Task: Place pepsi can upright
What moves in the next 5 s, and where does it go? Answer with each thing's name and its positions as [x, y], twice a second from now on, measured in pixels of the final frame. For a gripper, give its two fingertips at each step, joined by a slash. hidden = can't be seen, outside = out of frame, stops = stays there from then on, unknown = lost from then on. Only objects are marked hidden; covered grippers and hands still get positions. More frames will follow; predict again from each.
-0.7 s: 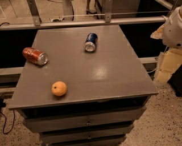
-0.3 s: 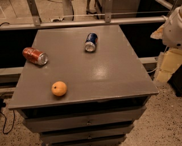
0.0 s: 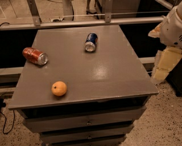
blue pepsi can: [91, 42] [91, 42] [91, 42] [91, 42] [91, 42] [91, 42] [91, 42] [91, 42] [91, 42] [91, 40] [92, 32]
robot gripper: [155, 82]/[149, 35] [131, 65]/[133, 28] [111, 53]/[119, 22] [95, 45]/[107, 19] [85, 43]/[106, 24] [81, 41]/[108, 29] [79, 40]/[107, 31] [79, 42]/[105, 33] [82, 43]/[101, 36] [84, 40]/[98, 35] [84, 31]/[97, 26]

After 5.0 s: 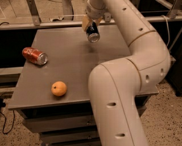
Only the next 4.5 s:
blue pepsi can: [92, 32] [96, 26] [103, 26] [109, 31] [109, 37] [108, 43] [108, 49] [108, 54] [109, 56] [110, 56]
robot gripper: [84, 31]/[97, 26] [88, 24]/[96, 18] [95, 23]/[100, 16] [103, 27]/[106, 18] [104, 35]/[106, 23] [104, 42]/[105, 27] [105, 49]/[105, 34] [105, 55]/[105, 39] [107, 57]/[106, 41] [109, 62]/[109, 42]

